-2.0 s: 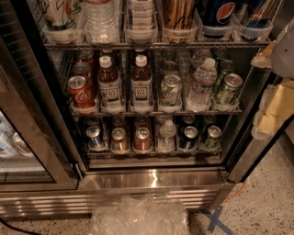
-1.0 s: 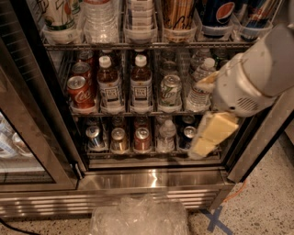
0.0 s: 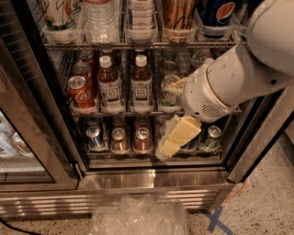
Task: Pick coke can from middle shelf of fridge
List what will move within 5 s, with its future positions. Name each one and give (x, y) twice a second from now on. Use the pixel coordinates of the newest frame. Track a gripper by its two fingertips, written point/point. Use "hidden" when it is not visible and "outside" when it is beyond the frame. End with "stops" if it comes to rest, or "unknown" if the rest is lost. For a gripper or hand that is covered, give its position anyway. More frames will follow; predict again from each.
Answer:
robot gripper: (166, 89)/(158, 157) (139, 94)/(117, 161) (112, 100)/(76, 164) (101, 110)/(62, 168) (97, 111)/(58, 167) (85, 108)/(44, 163) (59, 104)/(13, 162) (40, 114)/(0, 178) (41, 121)/(0, 187) (40, 122)/(0, 184) (49, 121)/(3, 180)

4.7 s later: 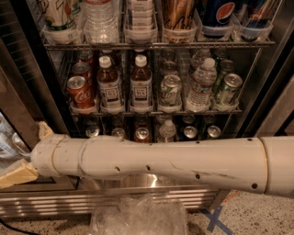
robot gripper: (40, 123)/(0, 183) (53, 120)/(4, 178) (67, 118)/(8, 173) (80, 116)/(15, 168) (96, 121)/(35, 160) (96, 121)/(35, 159) (96, 118)/(41, 149) (96, 114)/(49, 135) (95, 108)/(58, 122) (92, 106)/(59, 118) (90, 105)/(59, 114)

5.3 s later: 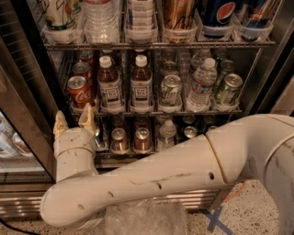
red coke can: (81, 93) (81, 93) (81, 93) (81, 93) (81, 93) (81, 93) (81, 93) (81, 93) (81, 91) (79, 89) (76, 85)
robot gripper: (88, 104)/(60, 111) (91, 101)/(62, 107) (92, 99)/(64, 105) (93, 95)/(66, 101) (94, 91)/(67, 96) (94, 88)/(67, 94) (95, 87)/(68, 92) (94, 87)/(68, 92) (93, 86)/(68, 92) (92, 84)/(65, 90) (88, 80)/(60, 88)

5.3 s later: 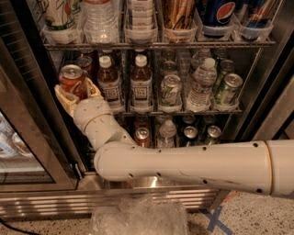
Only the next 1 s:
red coke can: (74, 83) (78, 92) (83, 102)
red coke can: (87, 72) (84, 80) (81, 92)
robot gripper: (86, 78)/(57, 86) (90, 87)/(59, 97) (96, 96)/(66, 107)

